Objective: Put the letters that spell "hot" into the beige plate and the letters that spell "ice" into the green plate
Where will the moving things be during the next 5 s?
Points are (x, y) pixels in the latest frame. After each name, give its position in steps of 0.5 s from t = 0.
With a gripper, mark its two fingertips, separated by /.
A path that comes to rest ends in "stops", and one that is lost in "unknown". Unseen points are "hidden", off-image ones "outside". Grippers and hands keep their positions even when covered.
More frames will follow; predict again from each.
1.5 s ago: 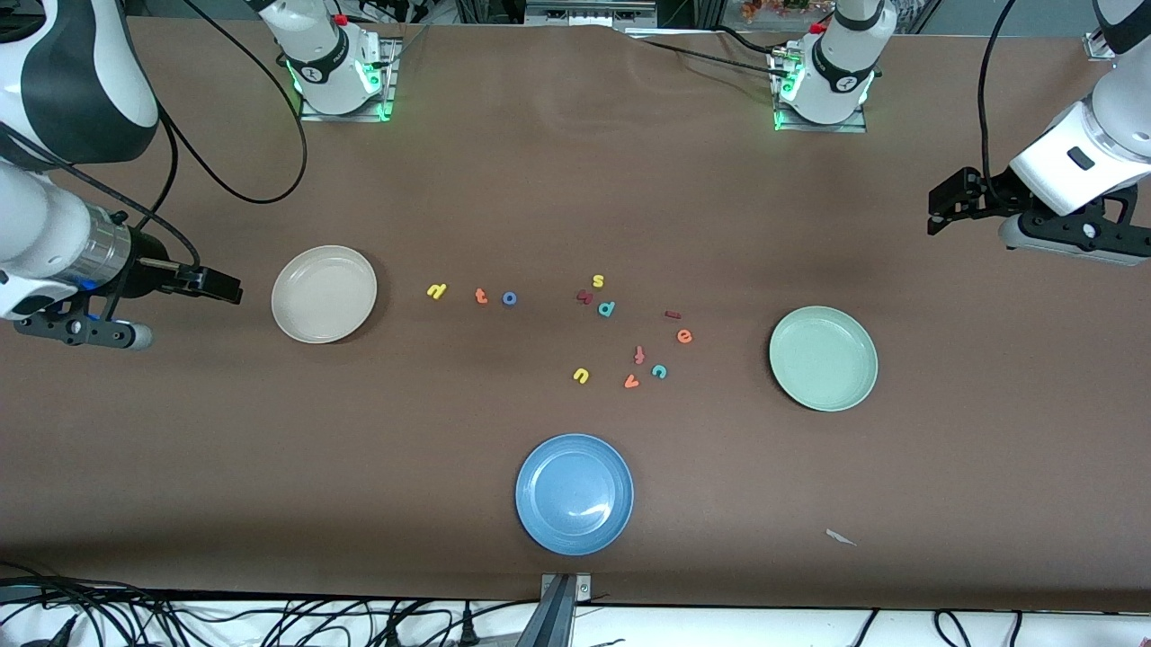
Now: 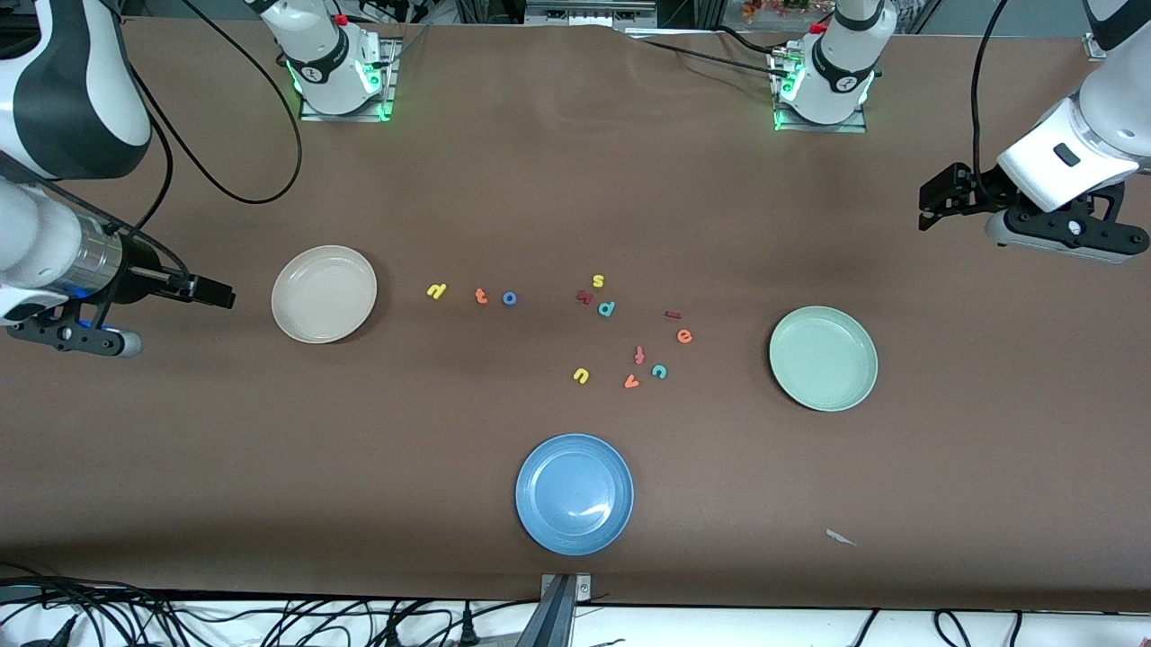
robot's left gripper: (923, 224)/(995, 238) (916, 222)/(988, 238) (916, 222)/(988, 237) (916, 222)/(988, 237) (916, 222)/(988, 237) (916, 222)/(988, 237) (916, 222)/(988, 237) (916, 222)/(988, 237) (916, 222)/(988, 237) (911, 222)/(983, 238) (814, 249)/(874, 273)
robot's right gripper: (171, 290)/(231, 302) (163, 287)/(224, 299) (162, 282)/(223, 292) (163, 283)/(224, 294) (162, 284)/(223, 294) (162, 292)/(223, 302) (168, 293)/(229, 303) (172, 291)/(232, 301) (172, 291)/(233, 301) (182, 291)/(243, 300) (275, 295)/(331, 307)

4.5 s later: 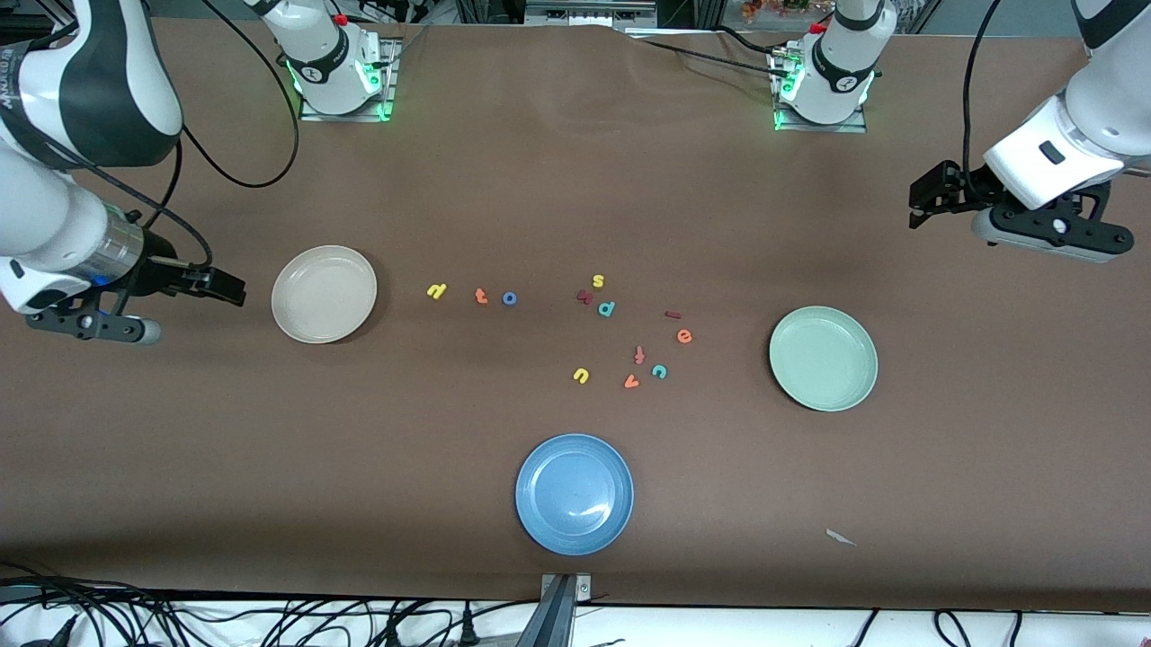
robot's left gripper: (913, 222)/(985, 238) (824, 244)/(885, 267) (721, 298)/(772, 326) (682, 329)/(725, 355) (667, 325)/(702, 341) (665, 331)/(700, 344) (666, 333)/(698, 345) (677, 335)/(692, 341) (689, 338)/(703, 343) (766, 362)/(781, 368) (804, 366)/(825, 375)
robot's right gripper: (180, 291)/(241, 300) (267, 295)/(324, 305) (360, 305)/(405, 328) (412, 283)/(445, 313) (435, 275)/(460, 300) (425, 281)/(449, 302) (425, 282)/(446, 299) (428, 278)/(450, 296) (430, 281)/(447, 294) stops

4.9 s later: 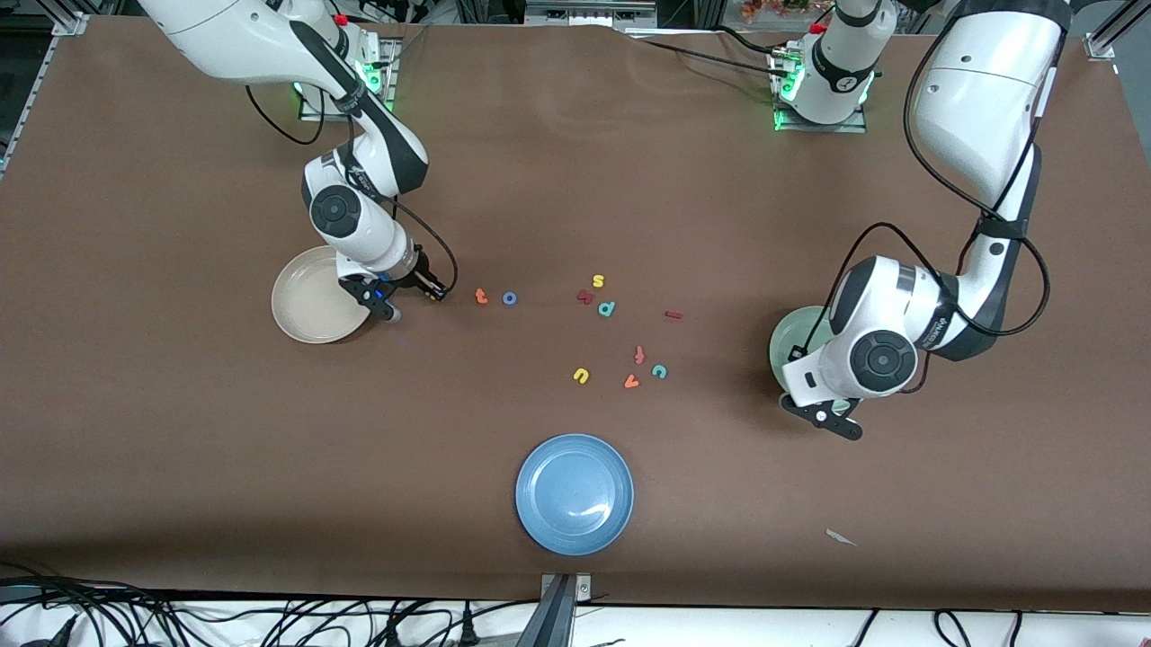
robot's left gripper: (810, 368)/(827, 375) (759, 357)/(803, 382) (685, 358)/(725, 392) (673, 374)/(708, 410) (649, 359)/(686, 388) (652, 359)/(684, 384) (653, 361)/(679, 382) (654, 367)/(670, 379) (680, 365)/(691, 373) (776, 370)/(790, 378) (800, 368)/(818, 378)
robot's right gripper: (433, 287)/(442, 293) (381, 297)/(392, 304) (292, 306)/(305, 308) (284, 302)/(316, 306) (330, 298)/(377, 311) (418, 289)/(465, 296) (448, 292)/(492, 285) (456, 293)/(488, 286) (468, 294)/(494, 289) (476, 296)/(486, 294) (475, 297)/(484, 295)

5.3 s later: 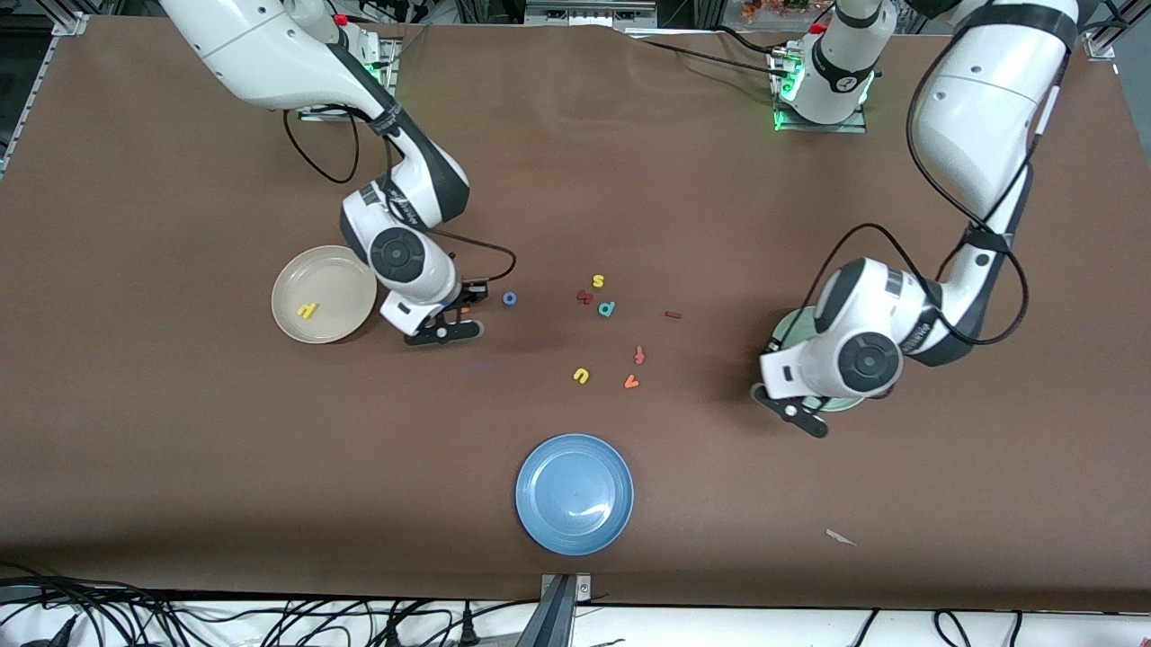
dark red letter i: (673, 315) (673, 315) hidden hidden hidden hidden hidden hidden hidden hidden (825, 379)
robot's left gripper: (771, 357)/(804, 378) (714, 325)/(747, 363) (680, 316)/(700, 356) (677, 315)/(687, 350) (674, 300)/(680, 332) (674, 302)/(678, 331) (676, 305)/(678, 329) (676, 318)/(676, 322) (723, 338)/(723, 342) (824, 358)/(826, 367) (816, 324)/(831, 366)
robot's right gripper: (456, 303)/(465, 302) (362, 309)/(371, 308) (321, 286)/(331, 285) (315, 289)/(357, 288) (397, 289)/(443, 304) (484, 278)/(523, 300) (490, 281)/(522, 299) (489, 292)/(518, 307) (495, 294)/(523, 310) stops

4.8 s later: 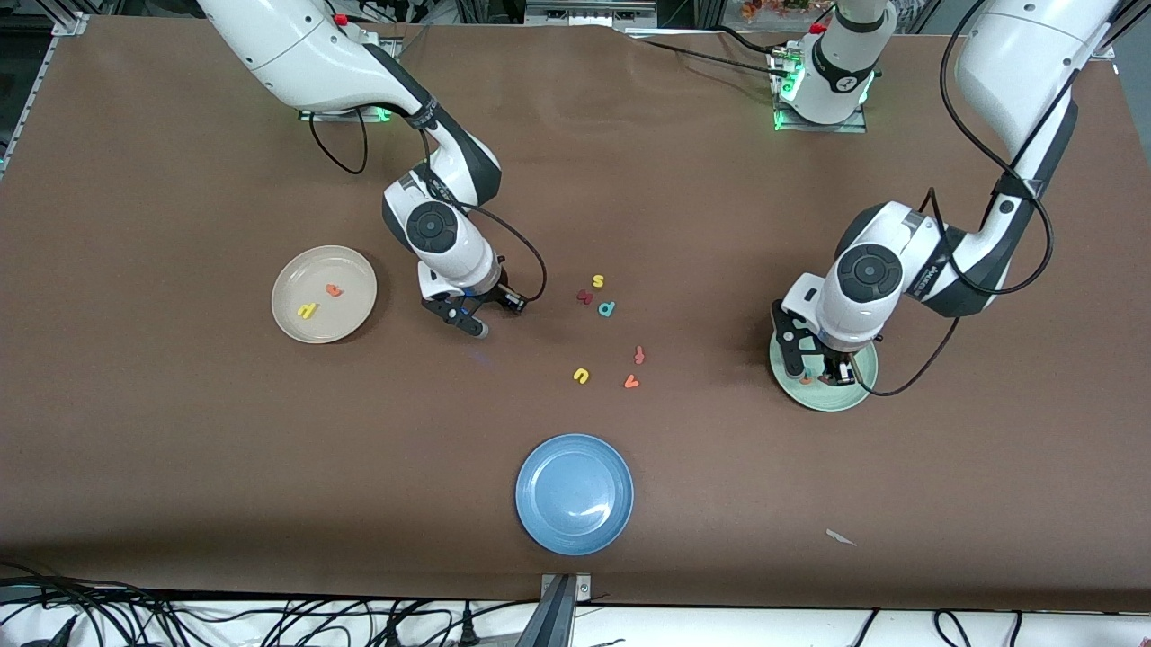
robot's left gripper: (823, 348)/(830, 372) (833, 299)/(860, 350) (825, 267)/(882, 301) (917, 268)/(980, 287) (937, 247)/(1005, 262) (948, 248)/(1016, 262) (942, 253)/(1011, 267) (944, 254)/(1014, 270) (943, 256)/(1012, 272) (935, 256)/(1005, 273) (933, 255)/(1003, 273)
robot's right gripper: (500, 297)/(519, 308) (502, 295)/(522, 306) (508, 296)/(519, 302) (488, 296)/(499, 302) (382, 303)/(396, 307) (326, 281)/(340, 281) (324, 271)/(345, 272) (268, 298)/(319, 302) (201, 304)/(261, 308) (152, 294)/(216, 301) (150, 290)/(214, 296)

